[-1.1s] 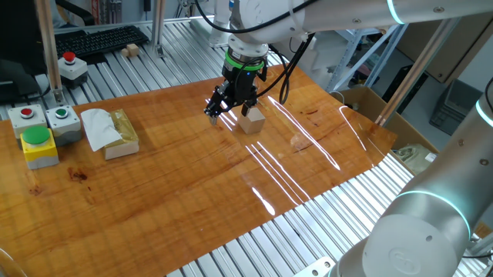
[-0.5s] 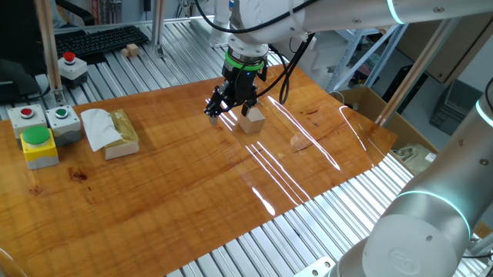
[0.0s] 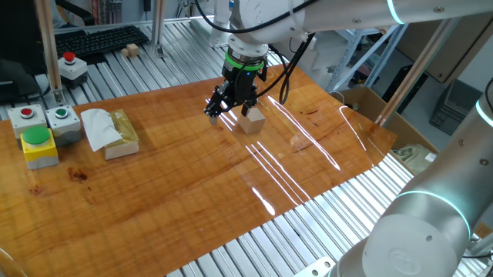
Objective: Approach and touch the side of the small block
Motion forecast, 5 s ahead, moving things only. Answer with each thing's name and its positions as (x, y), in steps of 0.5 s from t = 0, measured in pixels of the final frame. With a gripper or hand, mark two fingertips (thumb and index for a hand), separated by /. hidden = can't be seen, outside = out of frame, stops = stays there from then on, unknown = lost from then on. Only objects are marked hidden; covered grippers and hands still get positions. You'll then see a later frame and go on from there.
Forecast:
gripper: (213, 124)/(243, 115) (214, 125)/(240, 119) (219, 126)/(232, 125) (222, 129)/(223, 129) (218, 133)/(218, 133) (215, 130)/(215, 130) (223, 124)/(223, 124) (229, 122)/(229, 122) (232, 120)/(232, 120) (236, 117)/(236, 117) (237, 116)/(237, 116)

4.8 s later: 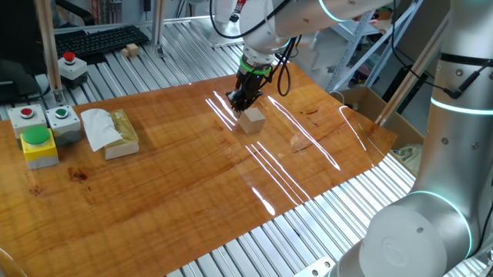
human hand: outside outside outside outside outside outside outside outside outside (72, 13)/(75, 18) (104, 21)/(112, 20)
gripper: (237, 116)/(237, 116) (237, 116)/(237, 116) (237, 116)/(237, 116) (237, 116)/(237, 116) (237, 116)/(237, 116) (241, 119)/(241, 119) (242, 120)/(242, 120) (247, 120)/(247, 120) (239, 118)/(239, 118) (233, 121)/(233, 121) (235, 123)/(235, 123)

